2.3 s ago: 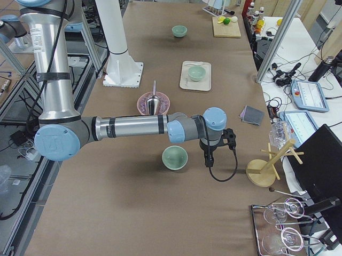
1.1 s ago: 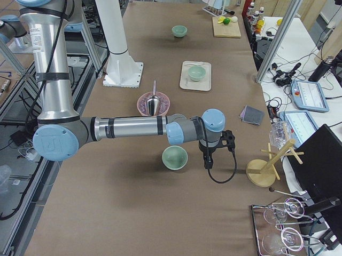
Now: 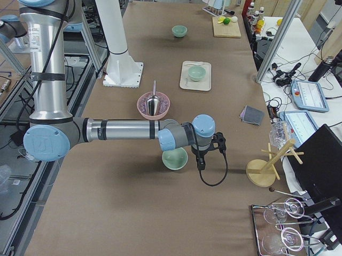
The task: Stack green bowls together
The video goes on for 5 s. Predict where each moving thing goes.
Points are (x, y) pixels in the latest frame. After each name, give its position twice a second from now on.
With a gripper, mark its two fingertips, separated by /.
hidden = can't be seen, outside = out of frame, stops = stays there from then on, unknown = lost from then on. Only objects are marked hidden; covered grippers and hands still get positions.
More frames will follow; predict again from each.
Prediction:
green bowl: (175, 158) (175, 158) (175, 158) (181, 150) (186, 142) (192, 119) (199, 90) (200, 71) (197, 67) (197, 69) (197, 70)
robot's left gripper: outside/(189, 1) outside/(189, 1) outside/(191, 1) outside/(192, 0) outside/(193, 3) (192, 12)/(192, 15) (186, 21)/(186, 25) (182, 27)/(180, 31) (181, 29)/(180, 31) (179, 31)/(179, 31) (180, 32)/(180, 32)
robot's right gripper: (197, 149)/(200, 166) (184, 155)/(187, 171) (179, 160)/(182, 175) (179, 165)/(180, 172) (183, 158)/(183, 159) (202, 122)/(202, 122) (201, 88)/(201, 88) (197, 77)/(196, 77) (196, 72)/(195, 73) stops

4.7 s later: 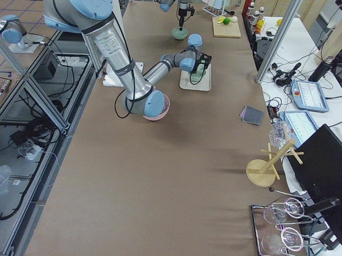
green bowl: (180, 33) (182, 36) (188, 46) (194, 56) (197, 62) (197, 64) (198, 66) stops
robot's left gripper: (180, 31)/(180, 31) (182, 33)/(182, 33) (189, 44)/(189, 44) (192, 53)/(192, 53) (193, 60)/(194, 61) (195, 62)/(195, 62) (194, 63)/(195, 64) (196, 51)/(198, 55) (195, 29)/(195, 33) (189, 13)/(186, 17) (187, 5)/(183, 9)
robot's right gripper: (195, 73)/(195, 73) (195, 73)/(194, 76) (199, 72)/(194, 83) (203, 90)/(198, 102) (202, 109)/(199, 122) (201, 115)/(199, 129) (201, 117)/(199, 130) (202, 120)/(200, 133) (202, 134)/(201, 150) (198, 157)/(199, 174) (197, 169)/(198, 188)

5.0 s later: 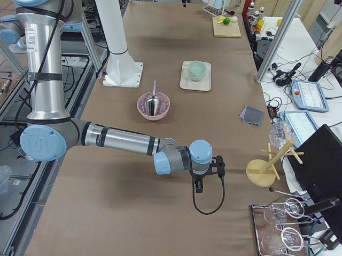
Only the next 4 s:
robot's right gripper: (197, 169)/(198, 188) (204, 169)/(206, 188) (206, 168)/(209, 187) stops

